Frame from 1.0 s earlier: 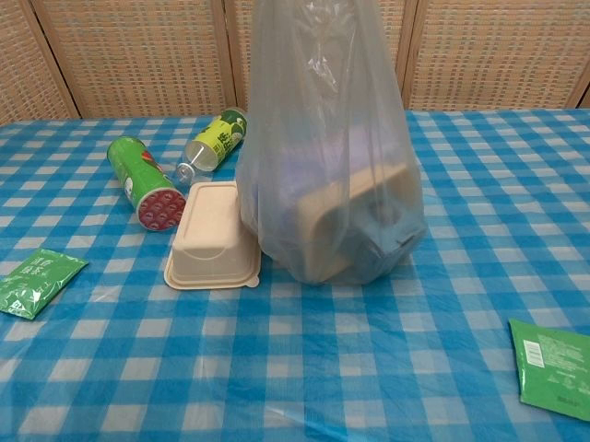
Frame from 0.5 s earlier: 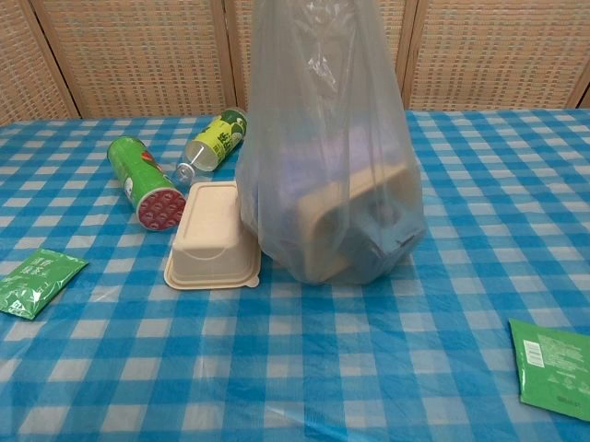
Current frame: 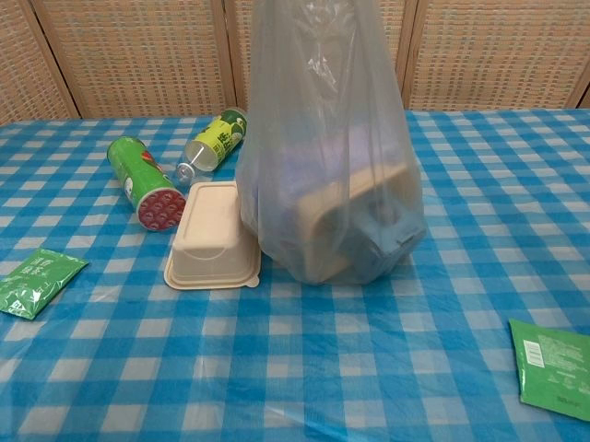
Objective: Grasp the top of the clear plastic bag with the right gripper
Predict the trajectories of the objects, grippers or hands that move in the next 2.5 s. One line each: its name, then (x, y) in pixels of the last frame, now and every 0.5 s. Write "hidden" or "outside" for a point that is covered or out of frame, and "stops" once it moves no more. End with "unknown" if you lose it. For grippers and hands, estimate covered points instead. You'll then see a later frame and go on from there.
clear plastic bag with trash: (329, 151) (329, 151) (328, 152) (321, 153) (308, 151) (315, 152)

